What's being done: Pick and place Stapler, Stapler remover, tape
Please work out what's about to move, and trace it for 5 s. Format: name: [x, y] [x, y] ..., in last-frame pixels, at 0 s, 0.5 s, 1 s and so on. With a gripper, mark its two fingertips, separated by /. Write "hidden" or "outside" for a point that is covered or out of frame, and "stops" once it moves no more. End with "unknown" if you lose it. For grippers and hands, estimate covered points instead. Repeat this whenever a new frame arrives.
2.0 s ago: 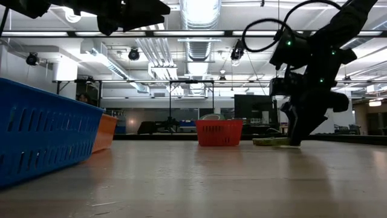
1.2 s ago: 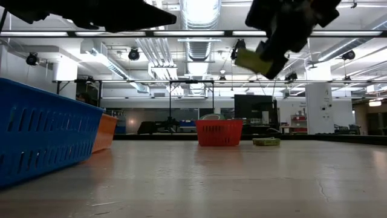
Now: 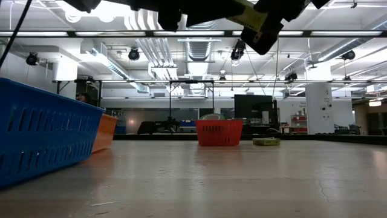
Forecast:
small yellow box: [247, 15] [240, 24] [233, 33] [216, 43] [157, 57] [112, 81] [91, 97] hidden hidden hidden hidden
robot's left gripper: outside outside outside [221, 17]/[222, 17] [158, 37]/[158, 37] [109, 70]/[108, 69] [90, 92]/[89, 91] [89, 96]/[88, 95] [90, 99]/[88, 97] [111, 51]/[110, 45] outside
robot's right gripper: [256, 12]/[249, 25] [253, 8]/[247, 21] [252, 2]/[243, 21] outside/[237, 22] [246, 6]/[231, 32] [240, 16]/[229, 38] [238, 22]/[228, 42] [236, 43]/[229, 56] [240, 68]/[236, 75] [240, 85]/[241, 87] [256, 117]/[263, 119]

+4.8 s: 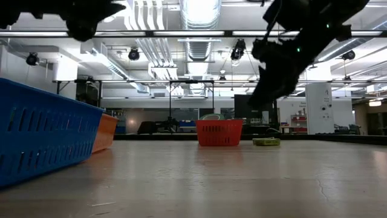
small yellow box: [267, 142] [267, 142] [267, 142] [267, 142] [269, 142] [254, 110] [236, 76] [219, 41] [217, 35] stops
robot's left gripper: outside outside outside outside outside outside [162, 7]/outside [194, 10]/outside [205, 25]/[209, 11] [209, 17]/[213, 2] [212, 18]/[216, 3]
robot's right gripper: [249, 105]/[253, 107] [257, 123]/[268, 125] [258, 146]/[275, 144] [257, 148]/[271, 146] [260, 146]/[269, 144] [245, 116]/[247, 116] [218, 60]/[218, 61] [209, 41]/[209, 40] [208, 36]/[208, 35] stops

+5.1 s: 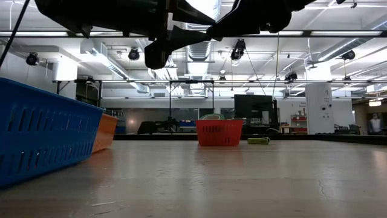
small yellow box: [216, 35] [216, 35] [215, 37] [204, 47] [148, 73] hidden hidden hidden hidden hidden hidden
robot's left gripper: [213, 16]/[217, 2] [215, 15]/[217, 7] [216, 13]/[217, 7] [213, 21]/[214, 17] [155, 54]/[156, 52] [83, 76]/[83, 73] [69, 118]/[68, 115] [77, 105]/[73, 93] [118, 57]/[116, 37] [159, 2]/outside outside
robot's right gripper: [208, 37]/[208, 35] [208, 36]/[208, 34] [207, 36]/[207, 33] [211, 33]/[210, 30] [230, 43]/[226, 43] [231, 50]/[227, 49] [231, 53]/[228, 52] [236, 81]/[236, 78] [245, 105]/[246, 100] [262, 131]/[265, 124] [258, 133]/[261, 129]

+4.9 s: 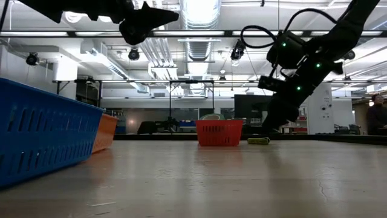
small yellow box: [258, 141] [258, 141] [258, 141] [264, 132] [261, 91] [262, 40] [226, 36] [216, 35] [207, 33] [198, 32] [167, 49]
robot's left gripper: outside outside outside outside [183, 8]/outside [206, 3]/outside outside outside [213, 2]/outside [212, 3]/[210, 1] outside
robot's right gripper: [260, 133]/[263, 128] [261, 139]/[263, 138] [257, 151]/[259, 150] [262, 140]/[263, 140] [257, 92]/[255, 97] [259, 36]/[253, 48] [223, 28]/[218, 42] [195, 19]/[190, 35] [190, 15]/[185, 31] [191, 12]/[185, 30] outside/[190, 19]

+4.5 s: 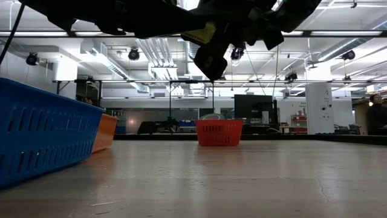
small yellow box: [198, 32] [167, 49] [136, 66] [99, 83] hidden hidden hidden hidden hidden hidden hidden
robot's left gripper: [212, 3]/[210, 1] outside [190, 28]/[190, 28] [104, 66]/[103, 64] [77, 96]/[76, 93] [107, 83]/[105, 78] [171, 28]/[172, 24] [163, 17]/[163, 16] [122, 22]/[122, 22] [113, 18]/[113, 18] [100, 27]/[100, 27]
robot's right gripper: [191, 12]/[185, 30] outside/[190, 19] outside/[209, 14] [223, 10]/[210, 38] [218, 37]/[211, 60] [216, 35]/[209, 57] [204, 49]/[202, 54] [209, 54]/[209, 54] [248, 47]/[248, 47] [287, 57]/[287, 57] [303, 62]/[303, 62]

